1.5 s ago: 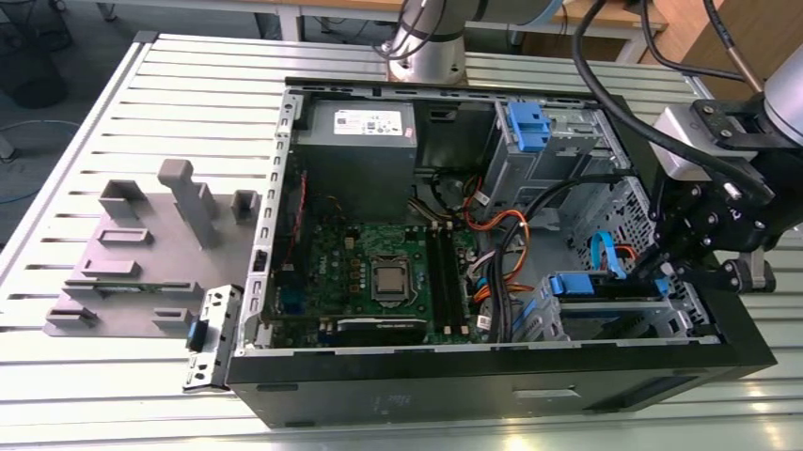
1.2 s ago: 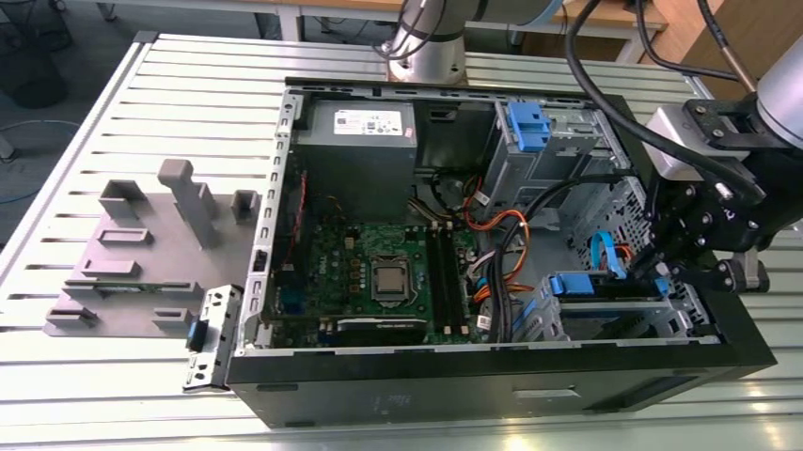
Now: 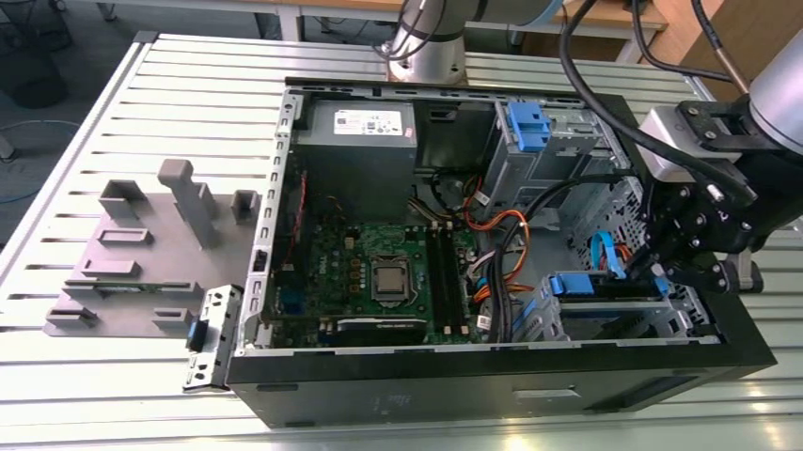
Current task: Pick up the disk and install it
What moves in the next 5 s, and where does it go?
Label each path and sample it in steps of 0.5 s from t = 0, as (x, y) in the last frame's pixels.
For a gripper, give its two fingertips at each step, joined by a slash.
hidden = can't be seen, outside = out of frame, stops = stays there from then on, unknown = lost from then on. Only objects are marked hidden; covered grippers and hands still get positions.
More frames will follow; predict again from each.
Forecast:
black robot gripper: (625, 271)/(631, 279) (624, 271)/(630, 280) (623, 272)/(630, 281) (623, 272)/(629, 281) (622, 273)/(628, 281) (621, 273)/(628, 282) (624, 270)/(631, 279) (630, 264)/(637, 273) (638, 257)/(645, 267) stops

